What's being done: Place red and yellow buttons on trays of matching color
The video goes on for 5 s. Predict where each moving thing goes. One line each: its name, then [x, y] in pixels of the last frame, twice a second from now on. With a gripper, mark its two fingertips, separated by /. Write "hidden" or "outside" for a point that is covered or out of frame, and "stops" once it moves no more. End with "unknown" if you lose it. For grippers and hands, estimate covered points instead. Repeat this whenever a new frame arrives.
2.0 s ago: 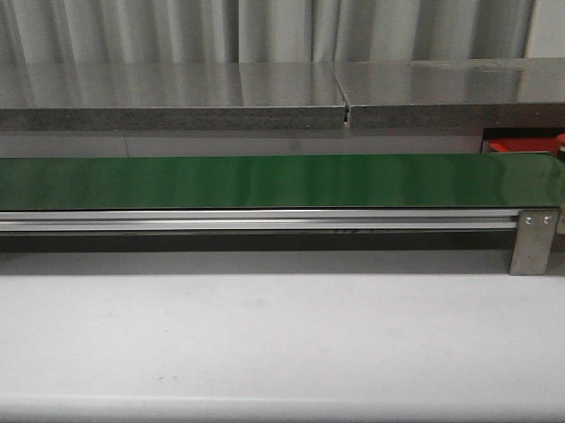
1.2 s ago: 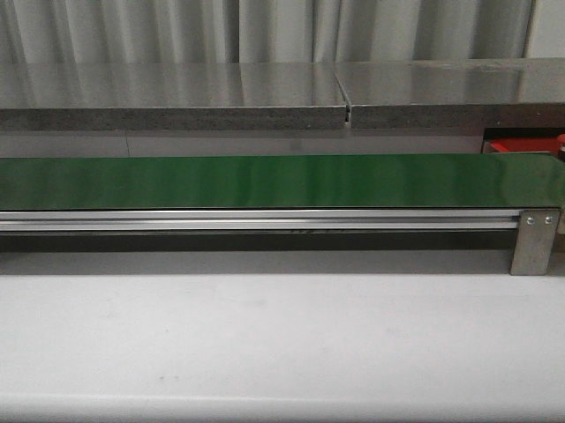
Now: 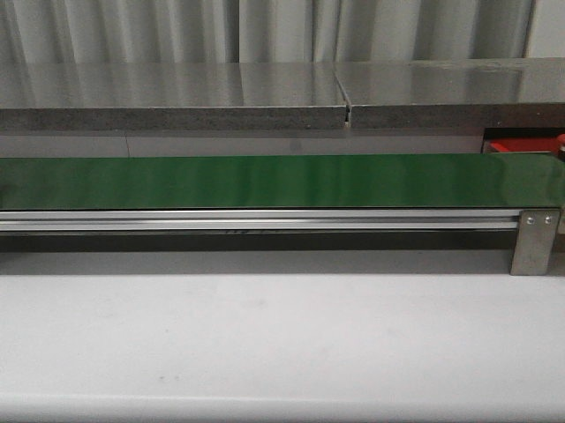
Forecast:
yellow push button: hidden [4, 159] [25, 157] [48, 156] [73, 156] [99, 156] [127, 156] [153, 156] [178, 156] [204, 156] [229, 156]

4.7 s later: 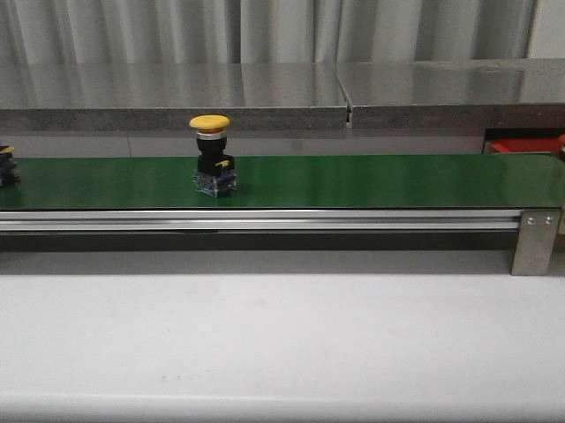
yellow push button: [214, 156] [239, 156] [264, 155] [289, 155] [316, 155] [342, 154] [357, 152] [403, 89] hidden hidden hidden
red push button: [2, 159] [19, 155] [36, 151] [57, 149] [81, 148] [105, 148] [128, 148] [153, 148] [179, 148] [204, 147] [231, 147]
robot's right gripper: outside outside outside [402, 35]/[459, 44] [352, 81]/[403, 89] [309, 121]/[357, 123] [328, 123]/[355, 122] [424, 41]/[454, 45] outside outside outside

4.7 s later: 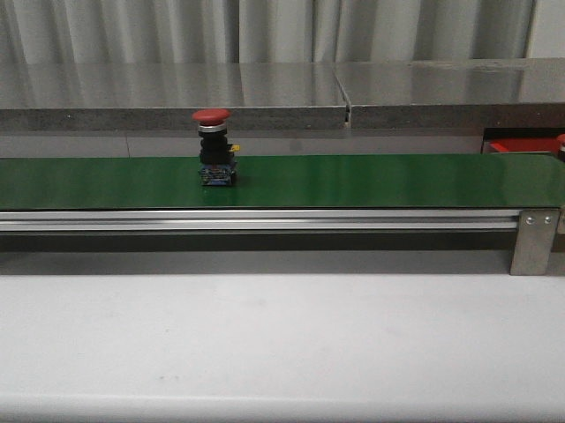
red push button: [215, 147] [241, 147] [266, 146] [291, 146] [315, 146] [341, 146] [366, 145] [389, 144] [452, 117] [556, 69] hidden
robot's right gripper: outside outside outside outside outside [489, 23]/[529, 30] [401, 82]/[446, 87] [375, 133]/[412, 132] [402, 104]/[425, 103] outside outside

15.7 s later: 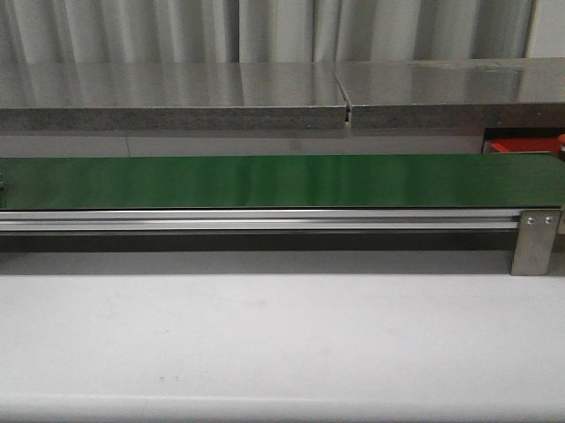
yellow push button: [0, 179] [4, 158] [24, 156] [47, 155] [71, 155] [97, 155] [126, 155] [154, 155] [178, 155] [205, 155] [228, 154]
red push button: hidden hidden hidden hidden hidden hidden hidden hidden hidden [0, 176] [6, 161]

